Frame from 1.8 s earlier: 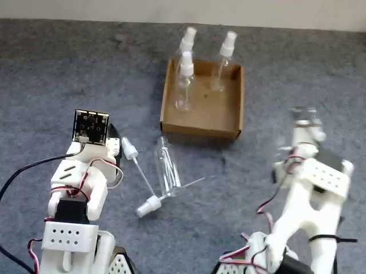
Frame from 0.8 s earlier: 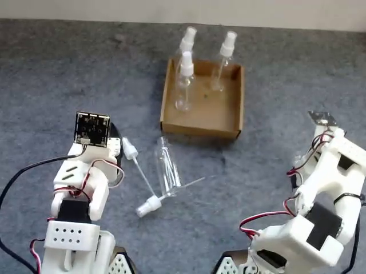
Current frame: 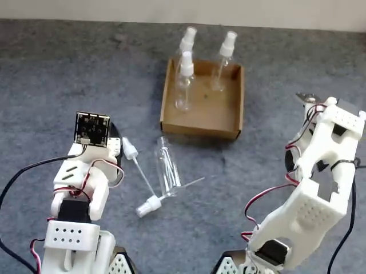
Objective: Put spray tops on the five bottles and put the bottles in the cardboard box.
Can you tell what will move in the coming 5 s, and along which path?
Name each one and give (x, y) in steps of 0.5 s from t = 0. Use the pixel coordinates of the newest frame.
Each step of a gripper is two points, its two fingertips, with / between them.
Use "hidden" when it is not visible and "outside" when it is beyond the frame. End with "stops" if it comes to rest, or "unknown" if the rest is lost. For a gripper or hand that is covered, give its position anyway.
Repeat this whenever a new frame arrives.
assembled spray bottle: (185, 82) (185, 82) (185, 82) (185, 82) (185, 82) (185, 82) (185, 82) (185, 82) (185, 82) (184, 74) (184, 67)
assembled spray bottle: (185, 56) (185, 56) (185, 56) (185, 56) (185, 56) (185, 56) (185, 56) (185, 56) (185, 56) (190, 52) (195, 47)
clear plastic bottle: (168, 167) (168, 167) (168, 167) (168, 167) (168, 167) (163, 156) (163, 156) (164, 156) (164, 156) (152, 140) (148, 126)
clear plastic bottle: hidden hidden (297, 161) (292, 174) (289, 183) stops
white spray top with tube: (162, 198) (162, 198) (162, 198) (162, 198) (162, 197) (158, 186) (157, 186) (157, 186) (158, 187) (145, 169) (127, 154)
white spray top with tube: (137, 164) (137, 164) (137, 164) (137, 164) hidden (146, 161) (146, 161) (146, 161) (146, 161) (140, 162) (135, 163)
left gripper: (105, 123)/(112, 123) (105, 123)/(112, 123) (112, 136)/(118, 141) (131, 161)/(138, 171) (141, 186)/(147, 200) (133, 183)/(137, 196) (116, 177)/(121, 189) (123, 180)/(130, 194) (135, 188)/(142, 202) (121, 172)/(126, 184) (101, 159)/(106, 170)
right gripper: (292, 171)/(321, 167) (287, 174)/(315, 168) (285, 166)/(309, 162) (280, 176)/(301, 171) (276, 186)/(297, 179) stops

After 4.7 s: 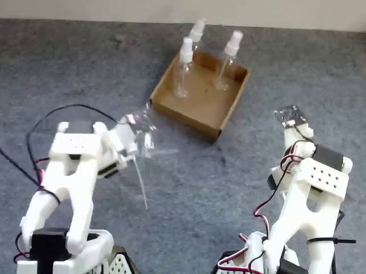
cardboard box: (200, 94) (200, 92) (200, 92) (200, 92) (200, 92) (200, 92) (198, 94) (193, 98) (189, 101) stops
assembled spray bottle: (184, 68) (184, 66) (184, 66) (184, 66) (184, 66) (184, 66) (182, 70) (176, 77) (171, 83) stops
assembled spray bottle: (193, 49) (196, 46) (196, 46) (196, 46) (196, 46) (196, 46) (190, 49) (180, 54) (174, 58) (171, 59) (171, 59)
assembled spray bottle: (228, 62) (229, 62) (229, 62) (229, 62) (229, 62) (229, 62) (225, 62) (218, 64) (213, 66) stops
clear plastic bottle: (144, 130) (151, 124) (152, 123) (153, 123) (154, 122) (154, 123) (149, 125) (144, 129) (141, 134) (138, 138) (138, 138)
clear plastic bottle: (289, 183) (289, 183) (285, 189) (281, 196) (277, 201) stops
white spray top with tube: (135, 156) (121, 152) (121, 152) (121, 152) (121, 152) (121, 152) (121, 152) (122, 153) (124, 159) (126, 164) (126, 164)
left gripper: (111, 160)/(115, 171) (95, 159)/(100, 170) (112, 133)/(121, 143) (130, 107)/(143, 115) (144, 87)/(159, 95) (141, 97)/(157, 103) (138, 106)/(153, 112) (135, 114)/(151, 120) (131, 120)/(151, 125) (128, 122)/(154, 127) (127, 121)/(158, 126)
right gripper: (276, 186)/(297, 179) (276, 186)/(297, 179) (272, 191)/(293, 184) (268, 196)/(290, 190) (265, 200)/(287, 194) stops

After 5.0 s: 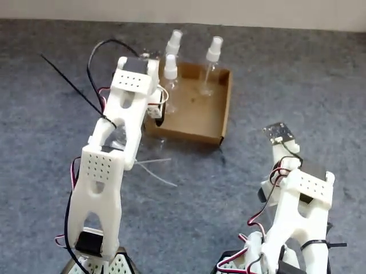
clear plastic bottle: (277, 201) (277, 201) (277, 201) (276, 200) (264, 200) stops
left gripper: (127, 121)/(158, 126) (109, 103)/(140, 106) (96, 103)/(129, 106) (97, 141)/(129, 144) (96, 140)/(129, 140) (100, 163)/(130, 167) (104, 193)/(127, 197) stops
right gripper: (265, 200)/(287, 194) (265, 200)/(287, 194) (265, 200)/(287, 194) (264, 196)/(286, 194) (252, 194)/(274, 193) stops

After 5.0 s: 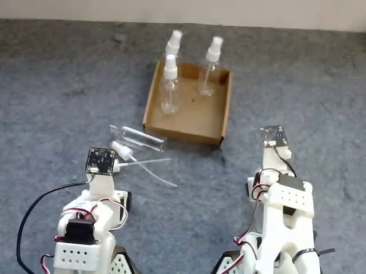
white spray top with tube: (126, 164) (126, 164) (126, 164) (126, 164) (126, 164) (126, 164) (126, 164) (128, 169) (113, 180) (99, 177) (92, 162)
left gripper: (104, 193)/(127, 197) (104, 193)/(127, 197) (104, 193)/(127, 197) (104, 193)/(127, 197) (68, 157)/(90, 155) (72, 151)/(93, 143) (85, 163)/(106, 153) (95, 171)/(111, 160) (97, 168)/(111, 164) (95, 158)/(109, 159) (93, 145)/(106, 148)

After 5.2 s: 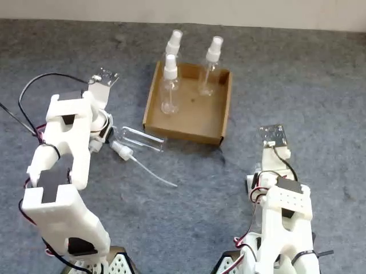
clear plastic bottle: (262, 193) (262, 193) (262, 193) (282, 179) hidden hidden hidden hidden hidden hidden (236, 143)
white spray top with tube: (89, 156) (85, 153) (78, 143) (104, 166) (104, 166) (105, 166) (105, 166) (105, 166) (105, 166) (105, 166) (102, 123)
left gripper: (93, 140)/(105, 144) (88, 136)/(100, 140) (78, 128)/(91, 130) (98, 135)/(112, 139) (105, 145)/(118, 149) (106, 146)/(119, 149) (106, 146)/(119, 149) (106, 146)/(119, 149) (106, 146)/(119, 149) (106, 146)/(119, 149) (92, 95)/(108, 94)
right gripper: (250, 188)/(272, 187) (250, 188)/(272, 187) (250, 188)/(272, 187) (272, 176)/(293, 174) (300, 166)/(320, 165) (305, 173)/(325, 171) (303, 173)/(324, 170) (302, 173)/(326, 170) (298, 175)/(324, 173) (294, 179)/(323, 176) (222, 135)/(245, 130)

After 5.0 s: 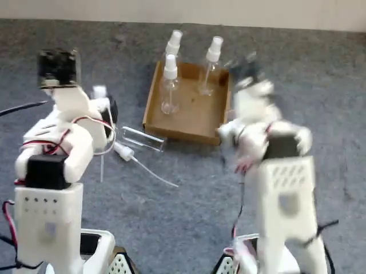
clear plastic bottle: (236, 143) (180, 178) (173, 181) (166, 185) (159, 182) (154, 161) (157, 153) (170, 132) (189, 104) (196, 97) (203, 89)
white spray top with tube: (102, 123) (83, 107) (93, 113) (102, 119) (113, 124) (127, 129) (139, 131) (161, 116) (186, 87) (196, 79) (206, 70)
left gripper: (92, 95)/(108, 94) (54, 90)/(76, 75) (65, 97)/(87, 84) (77, 104)/(98, 92) (89, 112)/(110, 101) (103, 118)/(126, 110) (116, 120)/(144, 117) (119, 123)/(151, 123) (114, 125)/(147, 126) (118, 126)/(152, 130) (122, 126)/(158, 134)
right gripper: (222, 135)/(245, 130) (158, 171)/(178, 155) (150, 178)/(170, 161) (143, 185)/(161, 166) (136, 185)/(154, 165) (135, 160)/(155, 142) (138, 153)/(159, 132) (152, 130)/(175, 112) (172, 98)/(198, 89) (181, 89)/(207, 81) (191, 80)/(216, 74)

